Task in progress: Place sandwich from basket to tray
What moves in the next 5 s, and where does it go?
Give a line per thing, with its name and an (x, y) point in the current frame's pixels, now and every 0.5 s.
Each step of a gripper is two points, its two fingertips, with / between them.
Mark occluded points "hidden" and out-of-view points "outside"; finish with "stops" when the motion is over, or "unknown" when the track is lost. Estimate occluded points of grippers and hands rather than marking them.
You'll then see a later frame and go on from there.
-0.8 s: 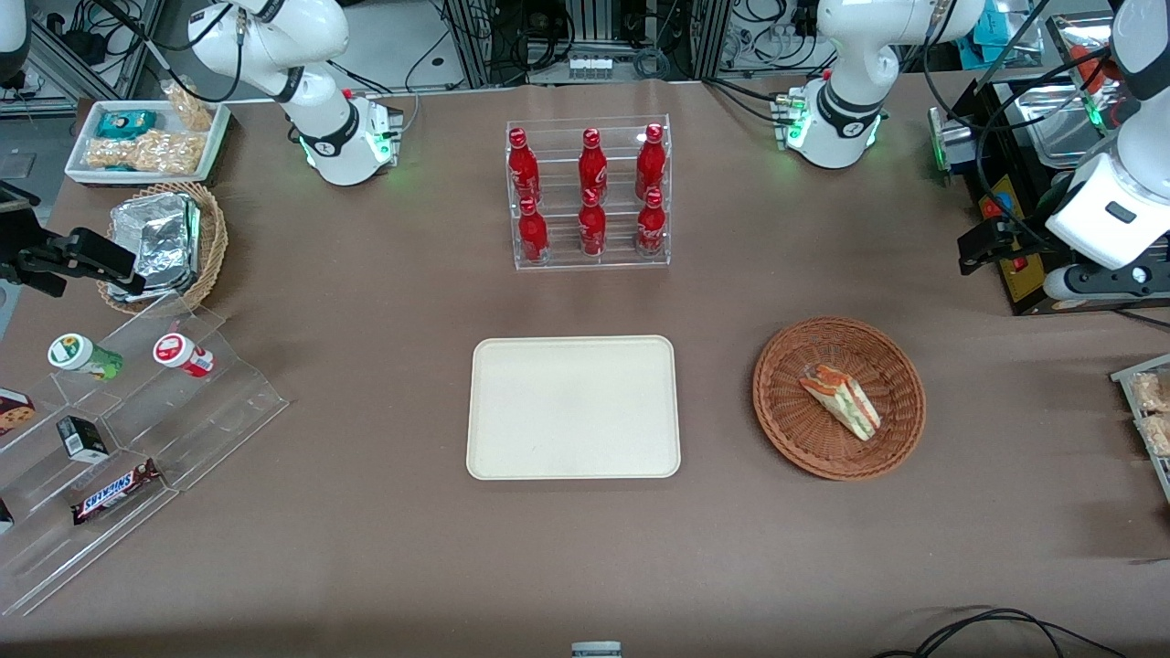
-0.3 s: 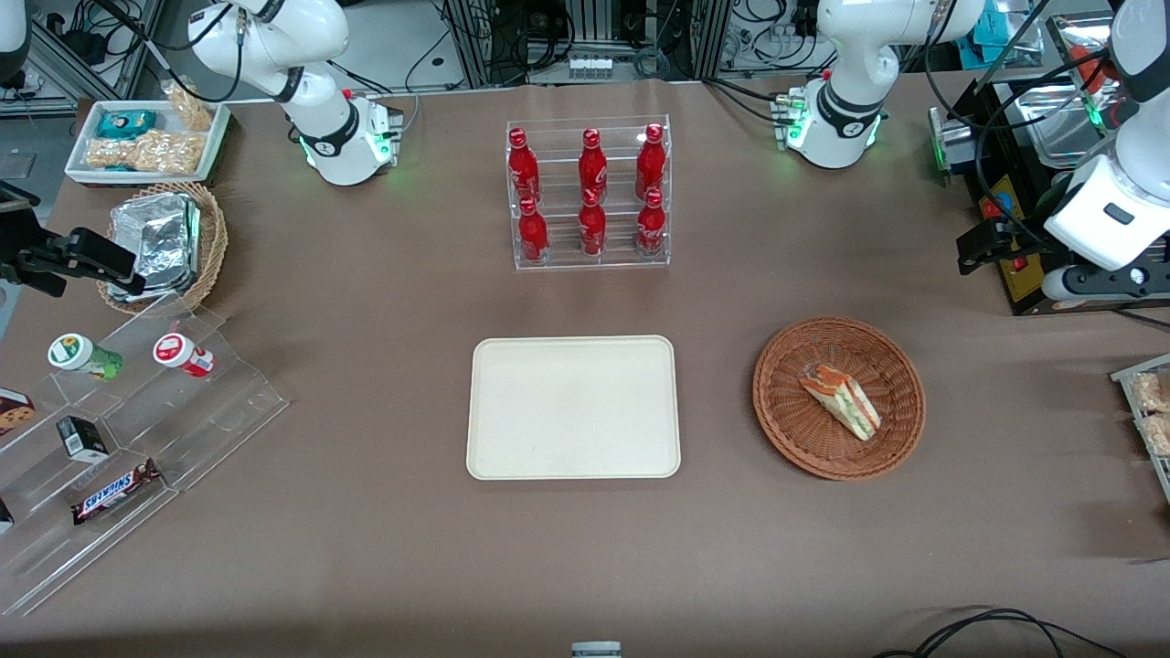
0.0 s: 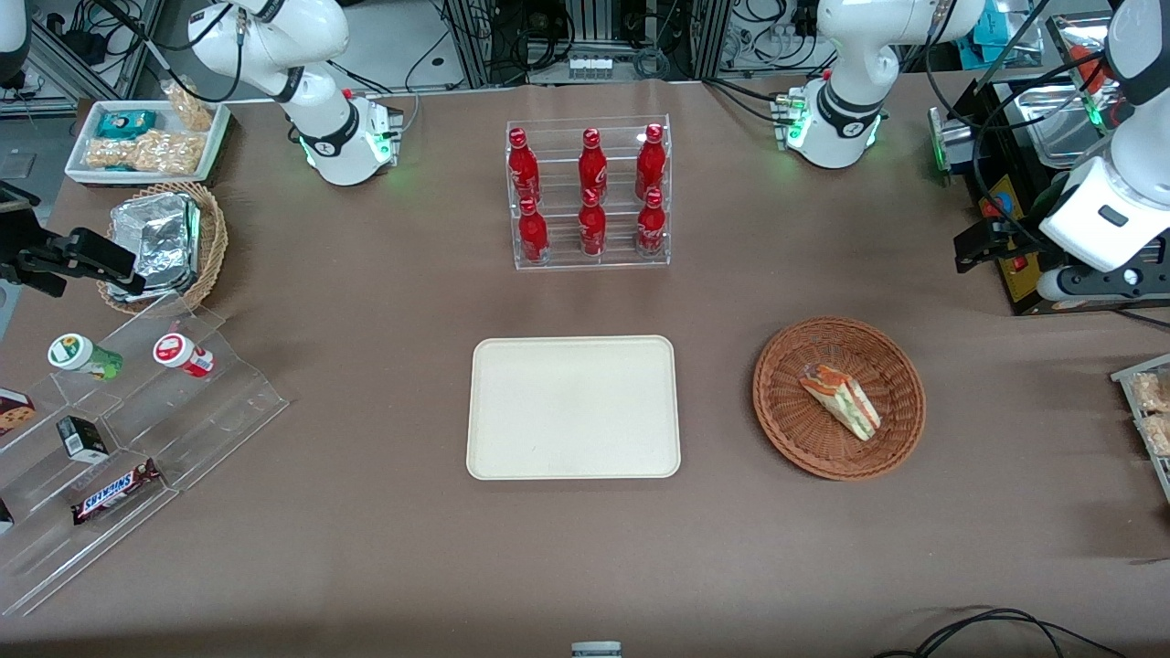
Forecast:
wrapped triangular sandwich: (843, 400) (843, 400) (843, 400) (843, 400) (851, 392) (823, 384) (708, 391) (615, 418) (577, 415) stops
gripper: (960, 267)/(1035, 264) (919, 304)/(986, 303) (849, 366)/(896, 343) (836, 400)/(864, 361) (837, 391)/(851, 375) (849, 376)/(855, 370) (715, 389)/(722, 386) (610, 394)/(618, 394) (576, 394)/(583, 394) (565, 396)/(588, 397) (567, 365)/(625, 364)

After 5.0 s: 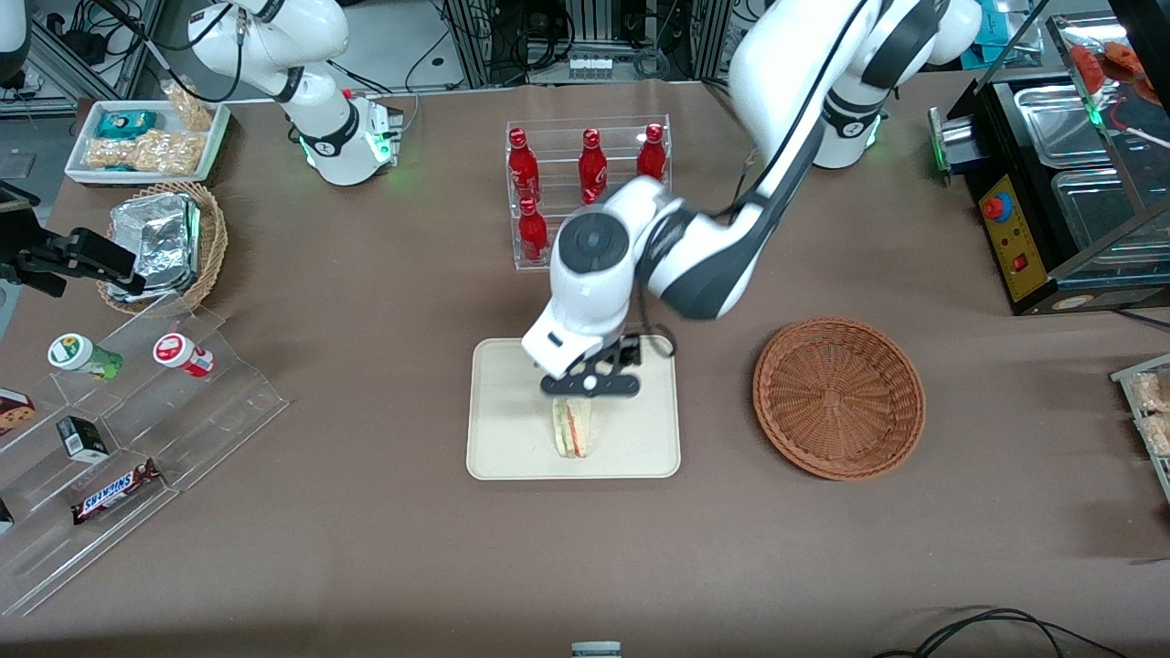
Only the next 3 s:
gripper: (561, 370)/(618, 369) (674, 357)/(736, 346) (795, 354)/(857, 336) (862, 314)/(928, 302) (896, 304)/(963, 291) (920, 299)/(988, 290) (943, 288)/(1013, 284)

